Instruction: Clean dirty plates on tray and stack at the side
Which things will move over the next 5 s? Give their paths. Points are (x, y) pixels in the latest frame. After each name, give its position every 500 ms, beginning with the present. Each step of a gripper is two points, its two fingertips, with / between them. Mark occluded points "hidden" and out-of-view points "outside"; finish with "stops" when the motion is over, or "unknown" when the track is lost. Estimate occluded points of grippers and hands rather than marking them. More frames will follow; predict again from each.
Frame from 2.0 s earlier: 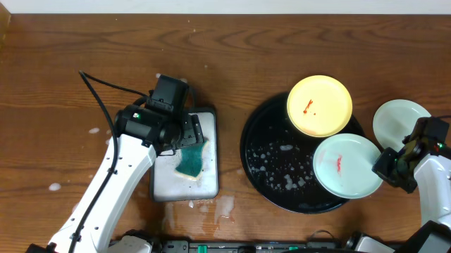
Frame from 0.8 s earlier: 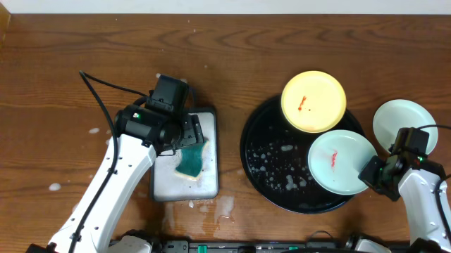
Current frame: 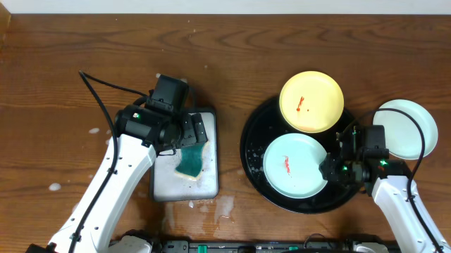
pale green plate: (296, 166) (297, 166) (297, 166) (297, 166) (297, 166) (294, 163) (291, 159) (289, 156) (289, 154) (288, 155) (294, 152)
yellow plate: (311, 102) (311, 102) (311, 102) (311, 102) (311, 102) (314, 101) (316, 100) (319, 99) (324, 101) stops
green and yellow sponge: (191, 159) (191, 159) (190, 161) (193, 152) (197, 143) (222, 147) (248, 151) (273, 155) (292, 149) (275, 153) (247, 150)
left gripper: (201, 138)/(166, 134) (202, 144)/(171, 139) (200, 159)/(179, 156) (203, 151)/(184, 147) (205, 143)/(188, 138) (230, 148)/(214, 141) (255, 153)/(241, 145) (280, 159)/(267, 149) (298, 151)/(284, 143) (283, 156)/(269, 146) (255, 153)/(241, 143)
right gripper: (321, 167)/(325, 171) (336, 148)/(333, 153) (339, 151)/(333, 156) (335, 151)/(334, 156) (331, 152)/(335, 157) (326, 154)/(330, 158) (321, 156)/(325, 159) (316, 158)/(320, 160) (316, 158)/(321, 160) (315, 158)/(319, 160) (318, 155)/(323, 157)

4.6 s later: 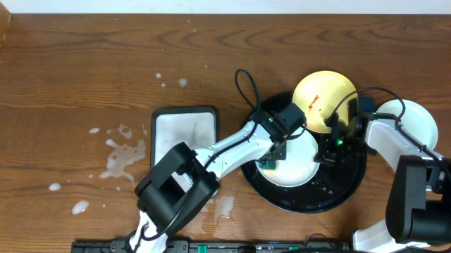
pale green plate: (288, 156) (296, 151) (304, 146) (307, 142) (305, 135) (307, 129) (311, 126) (306, 129) (352, 122) (410, 128) (407, 129)
green and yellow sponge: (270, 155) (241, 149) (212, 143) (190, 152) (188, 156) stops
left gripper: (278, 157)/(265, 148) (249, 151)/(235, 142) (220, 145)/(205, 137) (198, 146)/(178, 142) (195, 149)/(168, 144) stops
right gripper: (315, 158)/(319, 160) (319, 154)/(323, 157) (323, 150)/(328, 153) (323, 144)/(331, 147) (316, 135)/(326, 140) (313, 133)/(323, 137) (314, 131)/(324, 136) (321, 131)/(330, 134) (371, 141)/(377, 145) (426, 146)/(430, 151) (379, 109)/(385, 118)

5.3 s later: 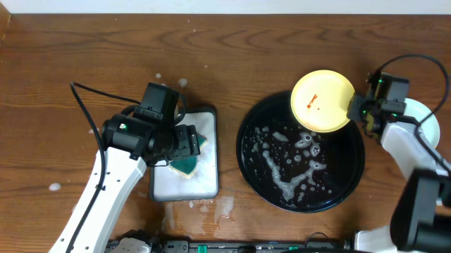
yellow plate: (323, 100) (321, 114) (303, 144) (296, 151) (289, 159) (283, 164) (283, 164) (283, 164) (283, 164) (281, 163) (279, 160)
green and yellow sponge: (188, 156) (188, 156) (188, 156) (188, 157) (188, 157) (188, 157) (187, 160) (203, 143) (234, 144) (273, 162) (272, 158)
left gripper: (195, 150)/(166, 145) (195, 150)/(166, 145) (197, 150)/(165, 144) (197, 153)/(170, 148) (197, 156)/(175, 151) (197, 158)/(179, 154) (197, 159)/(179, 155) (210, 143)/(194, 138) (240, 145)/(225, 139) (280, 162)/(265, 153) (280, 159)/(266, 150)
right gripper: (349, 107)/(352, 113) (345, 119)/(349, 124) (334, 143)/(338, 147) (328, 147)/(333, 151) (322, 151)/(328, 155) (317, 155)/(324, 159) (314, 152)/(322, 157) (311, 153)/(316, 157) (309, 154)/(313, 157) stops

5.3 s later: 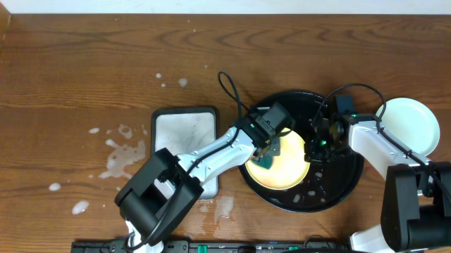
yellow plate: (277, 158) (278, 159) (277, 157) (278, 156) (281, 157) (283, 158) (284, 156) (289, 146) (298, 134) (297, 126) (301, 125)
green and yellow sponge: (265, 153) (283, 169) (260, 158) (233, 147) (200, 145) (192, 152) (186, 157) stops
left gripper: (274, 155)/(260, 145) (290, 167)/(276, 159) (270, 160)/(256, 150) (246, 149)/(230, 139) (213, 144)/(192, 136) (205, 148)/(178, 141) (198, 151)/(167, 145) stops
right gripper: (304, 153)/(309, 157) (305, 153)/(309, 157) (304, 153)/(308, 156) (305, 151)/(309, 155) (307, 149)/(311, 153) (307, 147)/(311, 151) (309, 145)/(313, 149) (314, 141)/(319, 145) (312, 133)/(322, 136) (300, 130)/(313, 134) (299, 129)/(321, 132)

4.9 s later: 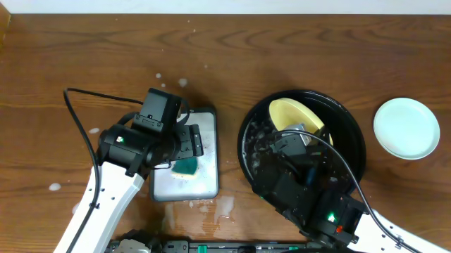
yellow plate: (301, 125) (301, 125) (303, 125) (304, 124) (325, 117) (367, 106) (406, 120) (407, 129) stops
right gripper: (299, 129)/(321, 132) (299, 129)/(321, 132) (300, 129)/(322, 131) (301, 129)/(324, 131) (330, 128)/(346, 131) (383, 128)/(388, 133) (414, 132)/(420, 138) (373, 138)/(392, 135) (325, 147)/(361, 134) (339, 147)/(381, 146) (335, 141)/(372, 142)

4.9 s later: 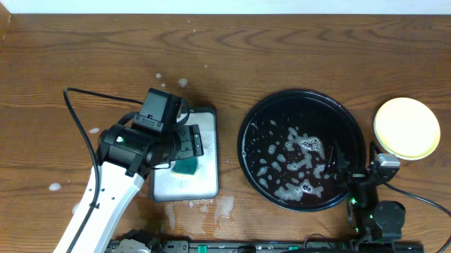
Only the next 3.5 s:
left gripper: (198, 151)/(167, 145) (198, 151)/(167, 145) (190, 139)/(156, 134) (156, 136)/(122, 138) (159, 140)/(128, 143) stops

